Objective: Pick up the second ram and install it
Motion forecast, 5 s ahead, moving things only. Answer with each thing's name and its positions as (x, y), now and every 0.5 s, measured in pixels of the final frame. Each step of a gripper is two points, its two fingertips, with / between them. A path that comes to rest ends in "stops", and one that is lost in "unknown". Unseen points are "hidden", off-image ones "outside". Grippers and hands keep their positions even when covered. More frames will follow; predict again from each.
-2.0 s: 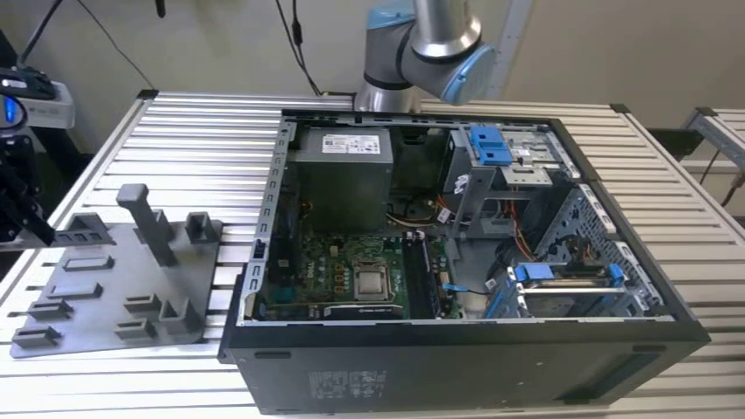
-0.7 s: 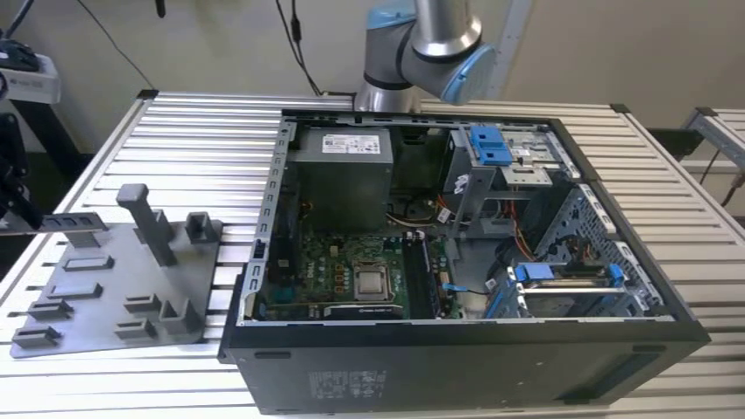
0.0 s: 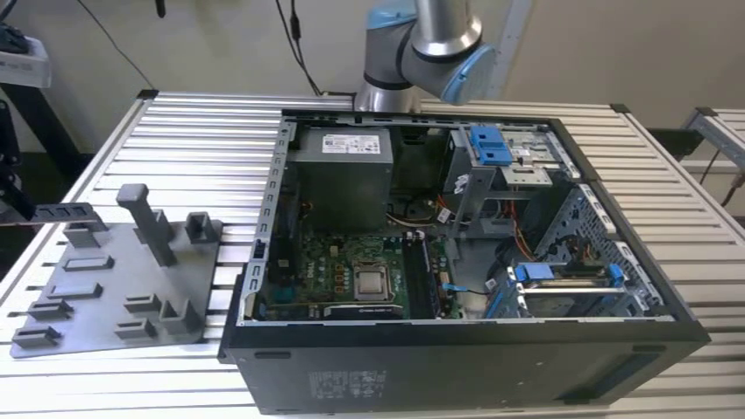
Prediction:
RAM stick: (21, 215) (13, 205) (6, 196) (2, 188) (0, 181) (0, 175) (0, 168) (0, 163) (0, 157) stops
gripper: (24, 216)/(22, 220) (17, 208)/(15, 211) (9, 199)/(7, 203) (3, 192)/(1, 196) outside outside outside outside outside outside outside

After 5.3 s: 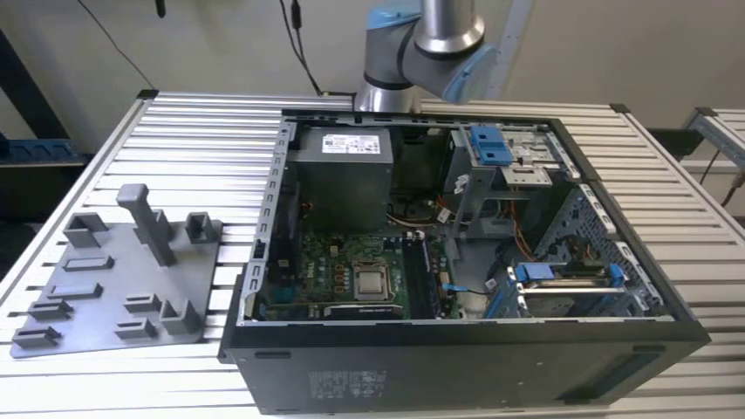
RAM stick: (0, 152) (16, 154) (39, 154) (51, 154) (69, 155) (78, 155) (90, 155) (100, 155) (110, 156) (119, 156) (130, 156)
gripper: (3, 159)/(0, 163) (27, 159)/(25, 163) (48, 159)/(46, 163) (61, 159)/(59, 163) (74, 159)/(73, 163) (86, 159)/(85, 163) (97, 159)/(96, 163) (108, 159)/(107, 163) (119, 159)/(117, 163) (129, 159)/(128, 163) (141, 159)/(140, 163)

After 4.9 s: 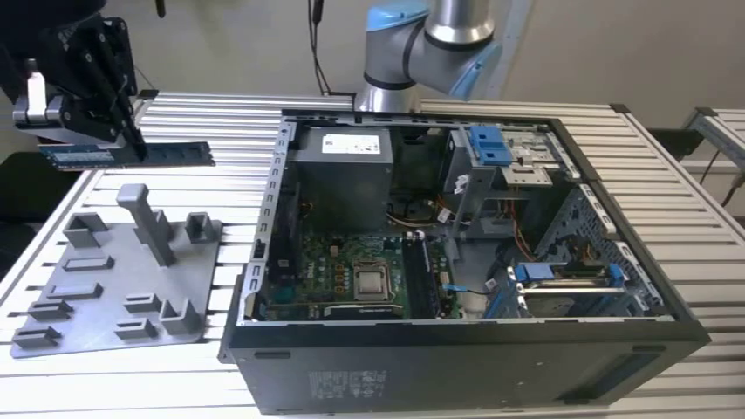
RAM stick: (127, 156) (140, 156) (153, 156) (163, 156) (173, 156) (183, 156) (192, 156) (200, 157) (211, 157) (222, 157) (232, 157)
gripper: (138, 159)/(137, 163) (149, 159)/(148, 163) (160, 159)/(159, 162) (169, 159)/(168, 162) (179, 159)/(178, 162) (189, 159)/(188, 162) (199, 159)/(199, 162) (207, 159)/(207, 162) (218, 159)/(217, 162) (229, 159)/(228, 162) (238, 159)/(238, 162)

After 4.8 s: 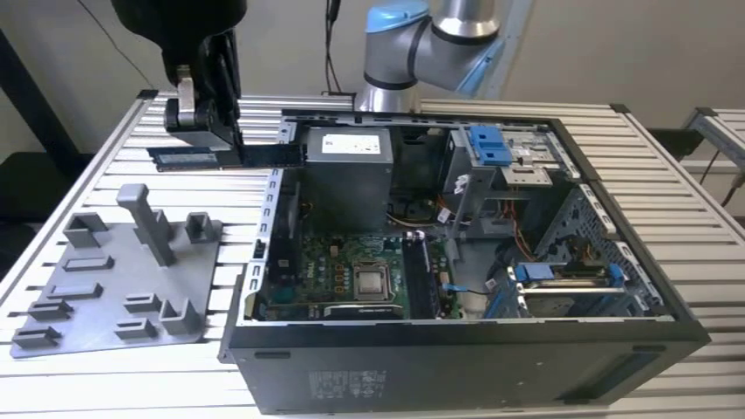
RAM stick: (228, 157) (238, 158) (249, 158) (263, 159) (277, 159) (292, 160) (318, 161) (344, 162) (370, 164) (388, 165) (405, 167)
gripper: (235, 159)/(234, 162) (244, 159)/(243, 162) (254, 159)/(254, 162) (266, 159)/(266, 163) (280, 160)/(280, 163) (298, 161)/(298, 164) (323, 161)/(323, 165) (347, 162)/(347, 165) (371, 163)/(372, 166) (391, 164)/(392, 167) (410, 165)/(410, 168)

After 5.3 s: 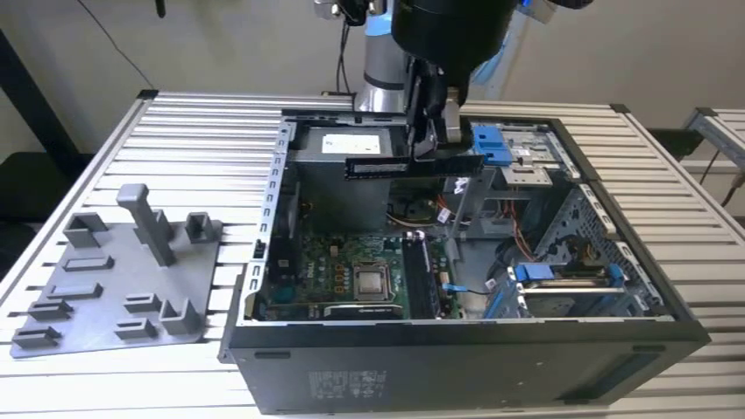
RAM stick: (414, 168) (430, 170) (445, 172) (449, 171) (445, 164) (442, 156) (440, 149) (438, 146) stops
gripper: (420, 166)/(421, 169) (436, 167)/(437, 171) (446, 169)/(447, 172) (449, 170)/(449, 173) (445, 162)/(446, 165) (442, 152)/(443, 155) (439, 144)/(439, 147) stops

